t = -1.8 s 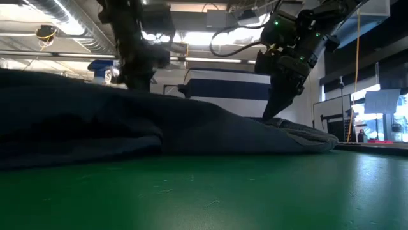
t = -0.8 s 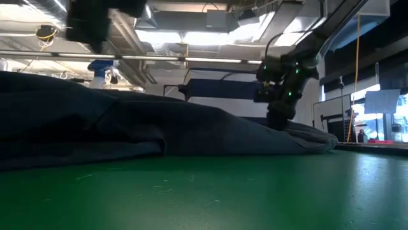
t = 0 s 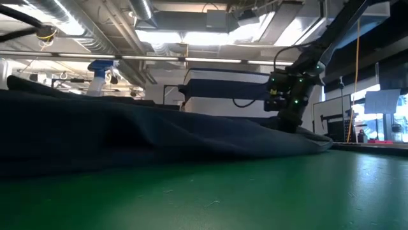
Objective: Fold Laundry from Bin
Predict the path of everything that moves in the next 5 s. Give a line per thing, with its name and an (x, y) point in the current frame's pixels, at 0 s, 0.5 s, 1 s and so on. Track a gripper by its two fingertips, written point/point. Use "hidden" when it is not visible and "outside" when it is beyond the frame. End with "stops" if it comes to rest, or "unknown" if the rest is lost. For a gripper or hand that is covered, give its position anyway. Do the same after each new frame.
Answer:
blue denim jeans: (131, 134) (133, 141) (133, 141) (138, 145) (140, 147) (140, 147) (140, 147) (140, 147) (138, 147) (135, 148) (124, 151)
robot's right gripper: (283, 153)/(284, 152) (286, 141)/(287, 139) (258, 101)/(259, 106) (239, 140)/(243, 139) (244, 130)/(249, 128) (229, 62)/(230, 67) (222, 19)/(220, 36) outside (162, 74)/(192, 93) (177, 148)/(192, 148) (243, 150)/(234, 143)

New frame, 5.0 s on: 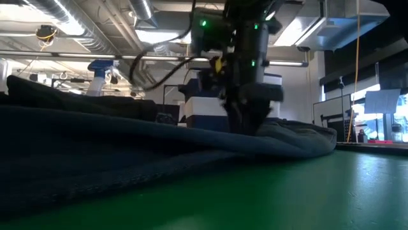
blue denim jeans: (124, 151) (124, 151) (124, 151) (124, 155) (124, 156) (131, 147) (139, 136) (140, 134) (139, 134) (135, 134) (131, 137)
robot's right gripper: (243, 150)/(234, 143) outside outside outside outside outside (51, 150)/(56, 150) (43, 148)/(49, 148) (33, 145)/(44, 146) outside outside

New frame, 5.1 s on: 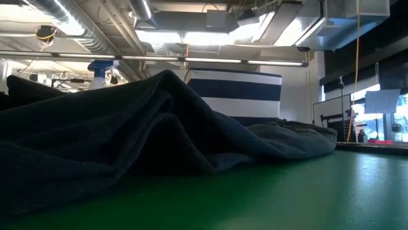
blue denim jeans: (131, 137) (129, 141) (127, 143) (126, 146) (124, 148) (124, 148) (126, 144) (137, 135) (145, 131) (149, 131) (152, 130)

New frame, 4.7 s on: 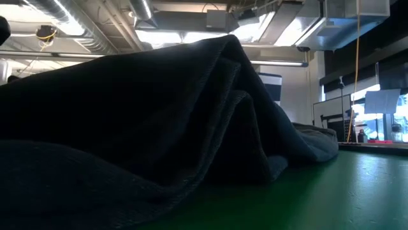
blue denim jeans: (150, 131) (154, 130) (158, 128) (161, 127) (165, 126) (168, 125) (169, 126) (168, 128) (163, 131) (163, 131) (167, 132)

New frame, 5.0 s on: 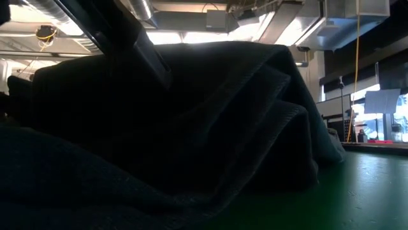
blue denim jeans: (167, 132) (170, 137) (157, 129) (129, 106) (139, 108) (149, 110) (160, 112) (173, 111) (178, 111) (189, 110) (215, 110)
robot's left gripper: outside outside outside outside outside outside outside (176, 24)/(175, 24) (177, 20)/(176, 20) (178, 20)/(178, 19) (185, 15)/(185, 15)
robot's right gripper: outside outside outside outside outside outside outside (319, 15)/(319, 15) outside/(293, 20) outside/(263, 20) (253, 3)/(253, 6)

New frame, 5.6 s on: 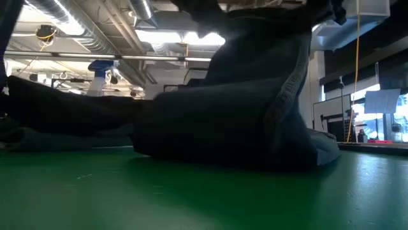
blue denim jeans: (245, 110) (258, 122) (266, 129) (266, 136) (266, 138) (266, 138) (299, 144) (309, 145) (309, 146) (316, 148) (312, 148)
robot's left gripper: (231, 26)/(231, 26) (251, 61)/(252, 61) (260, 79)/(260, 78) (254, 86)/(257, 86) (243, 83)/(247, 81) (231, 116)/(232, 112) (207, 154)/(210, 148) (278, 66)/(284, 50) (265, 139)/(272, 136) (255, 152)/(262, 150) (262, 148)/(270, 144)
robot's right gripper: (293, 32)/(294, 33) (305, 71)/(306, 71) (309, 97)/(311, 97) (305, 107)/(313, 106) (301, 91)/(314, 91) (276, 97)/(284, 105) (345, 138)/(339, 145) outside/(382, 52) (384, 111)/(383, 112) outside outside

